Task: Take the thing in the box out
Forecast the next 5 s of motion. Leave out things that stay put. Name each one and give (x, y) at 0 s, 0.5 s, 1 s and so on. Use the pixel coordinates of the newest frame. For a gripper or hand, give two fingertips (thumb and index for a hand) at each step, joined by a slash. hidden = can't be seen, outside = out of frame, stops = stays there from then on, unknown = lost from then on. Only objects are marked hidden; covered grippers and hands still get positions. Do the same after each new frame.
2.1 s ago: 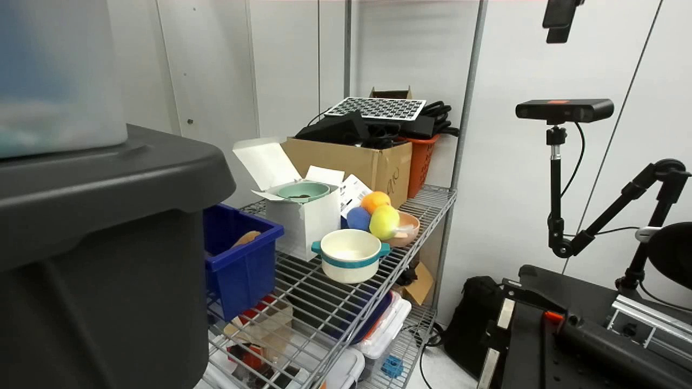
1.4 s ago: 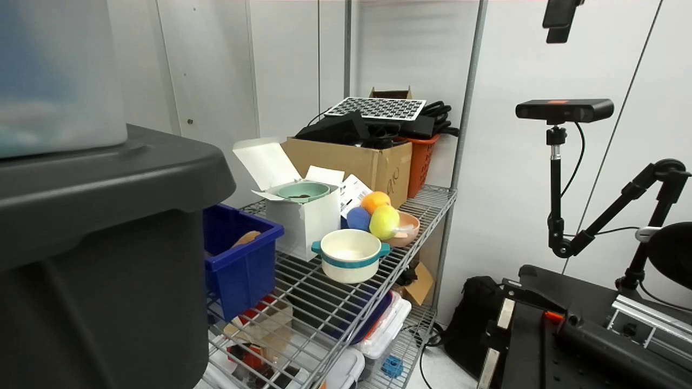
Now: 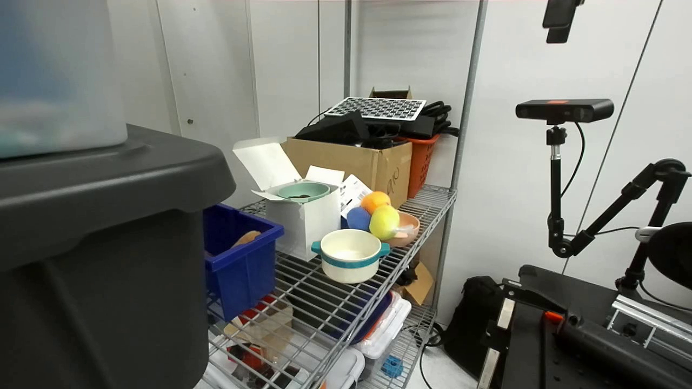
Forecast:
gripper: (558, 42)/(556, 29) (558, 42)/(556, 29) (558, 42)/(556, 29) (558, 42)/(556, 29) (556, 46)/(553, 33) (509, 79)/(491, 75) (452, 125)/(423, 131) (418, 143)/(386, 150) (393, 139)/(360, 145) (369, 130)/(336, 136) (362, 129)/(329, 135)

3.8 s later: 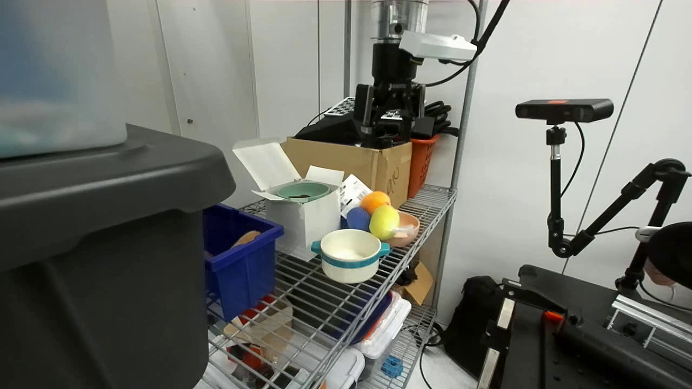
operator's hand: (653, 263)/(647, 270) (652, 262)/(645, 270) (651, 261)/(643, 269) (649, 260)/(641, 268) (645, 256)/(635, 261) (641, 253)/(630, 257) (640, 255)/(628, 261) (638, 258)/(626, 265) (636, 261)/(622, 269) (632, 263)/(617, 272) (628, 264)/(611, 273)
gripper: (404, 140)/(372, 147) (375, 132)/(343, 138) (363, 130)/(331, 136) (361, 127)/(329, 133) (360, 127)/(328, 132) (359, 133)/(327, 139) (348, 142)/(316, 148) (340, 154)/(307, 160) (337, 166)/(305, 173) (335, 174)/(303, 182) (330, 178)/(298, 186)

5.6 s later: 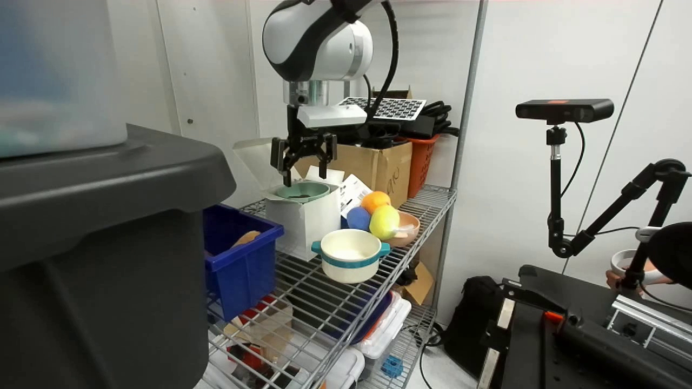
operator's hand: (625, 266)/(607, 276) (624, 269)/(606, 280) (627, 267)/(610, 277) (633, 261)/(619, 270) (648, 264)/(637, 274) (654, 265)/(643, 273) (653, 267)/(642, 276) (644, 266)/(632, 275) (636, 264)/(622, 273) (631, 265)/(616, 276) (631, 267)/(616, 278)
gripper: (322, 177)/(290, 185) (320, 185)/(288, 194) (320, 193)/(289, 202) (310, 194)/(294, 198) (304, 178)/(303, 178) (313, 162)/(313, 162) (320, 155)/(305, 157) (324, 161)/(291, 165) (323, 171)/(290, 176) (328, 179)/(296, 186) (333, 187)/(301, 194)

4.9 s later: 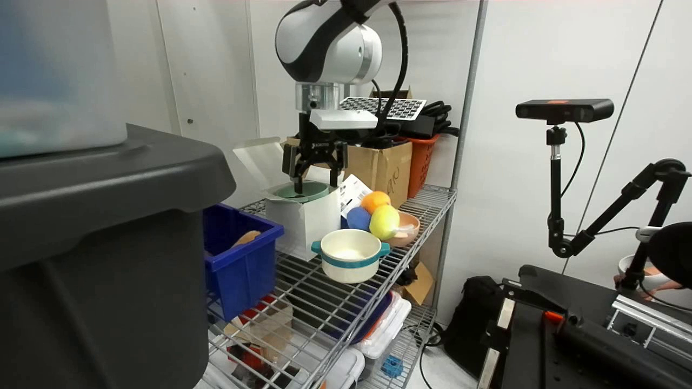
small orange-brown toy: (297, 198) (295, 198) (294, 197) (293, 197) (294, 197) (297, 199) (299, 200) (298, 197) (298, 187) (297, 171) (311, 150)
operator's hand: (630, 268)/(615, 279) (633, 261)/(618, 270) (631, 264)/(614, 274) (627, 267)/(609, 278) (625, 271)/(605, 282) (627, 272)/(609, 283) (629, 272)/(612, 282) (636, 267)/(621, 275) (653, 269)/(643, 274) (677, 273)/(668, 279) outside
gripper: (333, 186)/(301, 193) (327, 184)/(295, 191) (314, 172)/(280, 177) (315, 183)/(282, 188) (318, 192)/(286, 198) (321, 198)/(292, 204) (313, 205)/(302, 208) (310, 204)/(305, 205) (303, 186)/(298, 187) (304, 174)/(299, 175) (317, 148)/(312, 149)

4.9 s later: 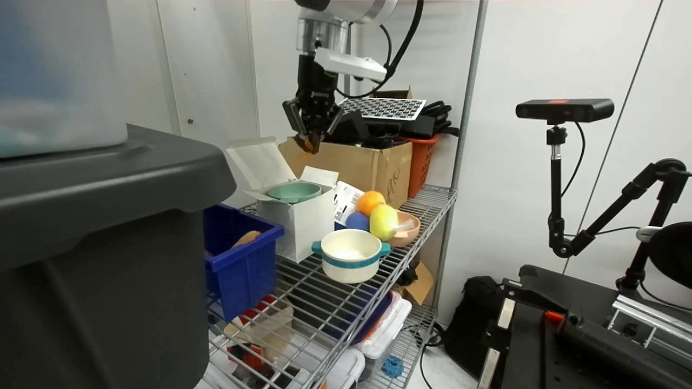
small orange-brown toy: (306, 149) (342, 155) (367, 191) (362, 210) (359, 217) (358, 231) (358, 248) stops
operator's hand: outside outside (685, 281)/(677, 289) (671, 282)/(660, 292) (669, 280)/(657, 290) (672, 278)/(661, 287) (677, 276)/(667, 284) outside outside outside outside
gripper: (314, 152)/(309, 152) (351, 157)/(346, 158) (376, 194)/(371, 196) (369, 210)/(365, 212) (366, 218)/(362, 221) (362, 210)/(346, 218) (360, 195)/(331, 208) (361, 181)/(331, 192) (376, 162)/(345, 173) (441, 130)/(421, 141) (565, 101)/(584, 107)

